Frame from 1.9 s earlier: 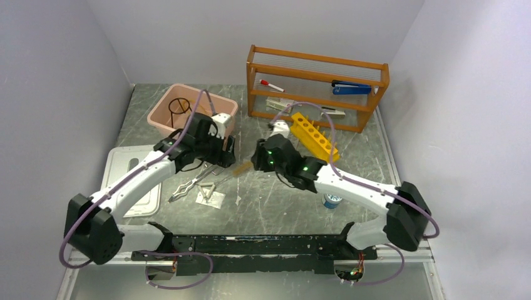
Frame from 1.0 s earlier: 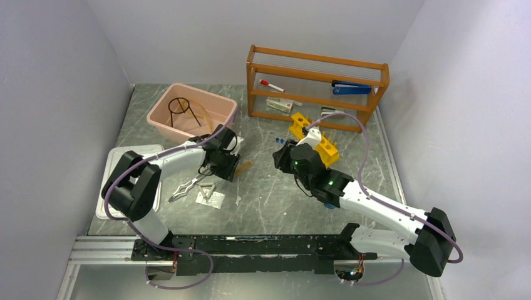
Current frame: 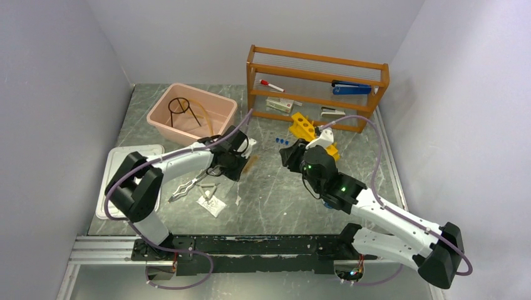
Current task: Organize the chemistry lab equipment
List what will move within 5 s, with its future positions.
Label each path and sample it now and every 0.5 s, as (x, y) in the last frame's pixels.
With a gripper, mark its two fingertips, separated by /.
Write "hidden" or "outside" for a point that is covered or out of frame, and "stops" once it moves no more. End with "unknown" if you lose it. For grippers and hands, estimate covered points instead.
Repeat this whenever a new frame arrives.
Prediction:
brown test tube brush: (245, 170) (247, 154) hidden (197, 126) stops
robot's left gripper: (239, 180)/(239, 180) (238, 140)/(238, 140) (208, 109)/(208, 109) (185, 118)/(185, 118) (189, 128)/(189, 128) (186, 125)/(191, 117) (169, 140)/(179, 135) (181, 175)/(194, 169) (197, 192)/(204, 188) (202, 193)/(207, 191) (202, 187)/(203, 187)
robot's right gripper: (282, 149)/(289, 151) (286, 149)/(293, 151) (284, 150)/(291, 151) (281, 149)/(288, 150) (280, 148)/(288, 149) (280, 147)/(287, 148) (274, 148)/(282, 149) stops

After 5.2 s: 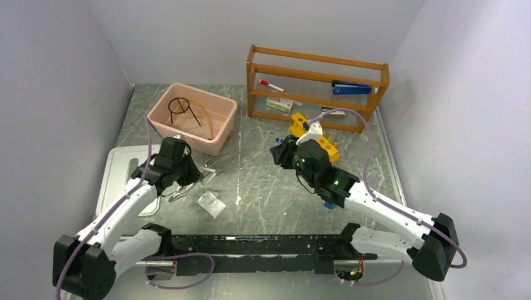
white clay triangle: (206, 174) (207, 125) (209, 124) (209, 130) stops
small white packet: (212, 204) (212, 204) (212, 204) (212, 204) (212, 204) (212, 204) (212, 204) (212, 204) (212, 204) (216, 195) (223, 178)
robot's left gripper: (202, 177)/(202, 176) (200, 126)/(201, 125) (205, 120)/(206, 119) (210, 127)/(211, 127) (202, 126)/(213, 123) (177, 148)/(194, 142) (184, 185)/(197, 180) (164, 156)/(177, 150) (154, 154)/(170, 147) (154, 153)/(170, 146) (192, 156)/(208, 154)
robot's right gripper: (272, 148)/(280, 149) (273, 148)/(281, 148) (276, 147)/(284, 148) (276, 148)/(284, 149) (277, 147)/(285, 148) (275, 148)/(284, 149) (261, 159)/(270, 158) (216, 193)/(227, 186) (212, 207)/(222, 200) (219, 201)/(220, 201) (231, 176)/(231, 176)

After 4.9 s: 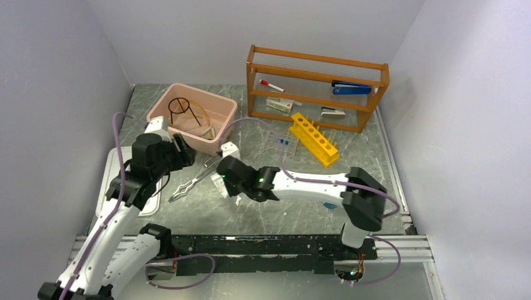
small white packet: (222, 184) (231, 154) (229, 157) (213, 133) (201, 122) (200, 130) stops
metal crucible tongs: (194, 181) (194, 181) (194, 181) (194, 181) (194, 181) (194, 181) (194, 181) (194, 181) (194, 181) (195, 182) (203, 189)
robot's left gripper: (180, 154)/(195, 150) (219, 161)/(229, 161) (230, 158)/(230, 158) (216, 135)/(216, 135) (204, 119)/(205, 119) (205, 125)/(208, 123) (196, 126)/(207, 120) (173, 149)/(188, 142) (172, 180)/(185, 169) (190, 178)/(195, 174) (203, 177)/(206, 176)
robot's right gripper: (228, 184)/(228, 184) (236, 156)/(236, 156) (233, 160)/(234, 159) (244, 151)/(254, 149) (251, 155)/(260, 153) (252, 154)/(261, 152) (253, 154)/(262, 152) (250, 157)/(259, 155) stops

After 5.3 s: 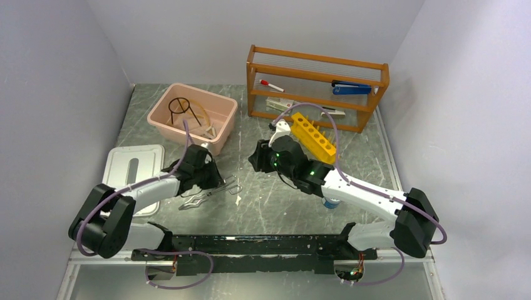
robot's left gripper: (222, 183)/(224, 183) (196, 185)/(216, 174) (184, 203)/(200, 184) (184, 209)/(199, 189) (184, 205)/(195, 190) (192, 192)/(194, 190) (196, 187)/(196, 187) (199, 182)/(199, 182) (198, 175)/(198, 175) (195, 172)/(195, 171) (191, 177)/(206, 168)
robot's right gripper: (250, 158)/(259, 156) (249, 162)/(258, 160) (248, 164)/(258, 162) (249, 164)/(258, 162) (248, 162)/(258, 161) (249, 162)/(258, 161) (247, 164)/(257, 162) (222, 198)/(233, 189) (216, 213)/(225, 203) (223, 199)/(223, 199) (220, 196)/(220, 196)

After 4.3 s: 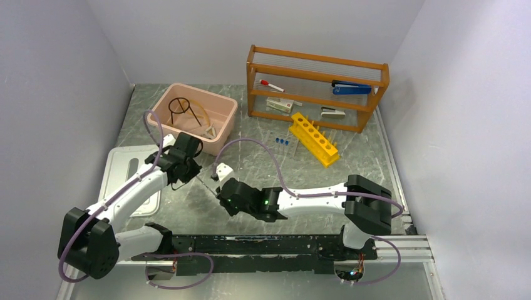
metal crucible tongs: (209, 188) (209, 187) (208, 184) (207, 178) (201, 152) (197, 125) (195, 127) (193, 128) stops
robot's left gripper: (195, 173)/(195, 173) (192, 174)/(203, 167) (199, 180)/(210, 173) (209, 171)/(210, 171) (197, 143)/(198, 142) (184, 113)/(185, 112) (191, 122)/(191, 121) (194, 130)/(194, 129) (195, 131)/(196, 129) (188, 121)/(190, 118) (143, 137)/(158, 126)
robot's right gripper: (222, 202)/(222, 202) (221, 196)/(221, 196) (220, 191)/(220, 191) (216, 189)/(218, 188) (221, 164)/(233, 155) (230, 167)/(243, 160) (233, 167)/(246, 160) (234, 167)/(247, 160) (233, 168)/(246, 161) (233, 168)/(246, 161) (238, 172)/(250, 165)

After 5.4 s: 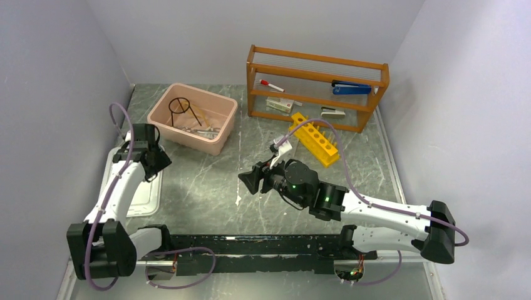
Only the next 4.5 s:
white bin lid: (131, 181) (131, 181) (137, 186) (138, 186) (140, 188) (147, 188) (153, 187) (156, 186) (155, 182) (156, 190)
robot's left gripper: (151, 175)/(165, 165) (151, 182)/(163, 173) (162, 176)/(164, 175) (161, 178)/(167, 173) (164, 176)/(165, 175) (170, 175)/(171, 174) (176, 171)/(176, 170) (179, 171)/(180, 170) (176, 167)/(177, 165) (150, 148)/(167, 136)
robot's right gripper: (240, 174)/(252, 166) (244, 174)/(257, 167) (248, 172)/(260, 165) (247, 172)/(260, 165) (245, 175)/(257, 168) (231, 186)/(243, 181) (194, 190)/(209, 184) (189, 196)/(200, 193) (188, 193)/(190, 192) (187, 183)/(188, 182)

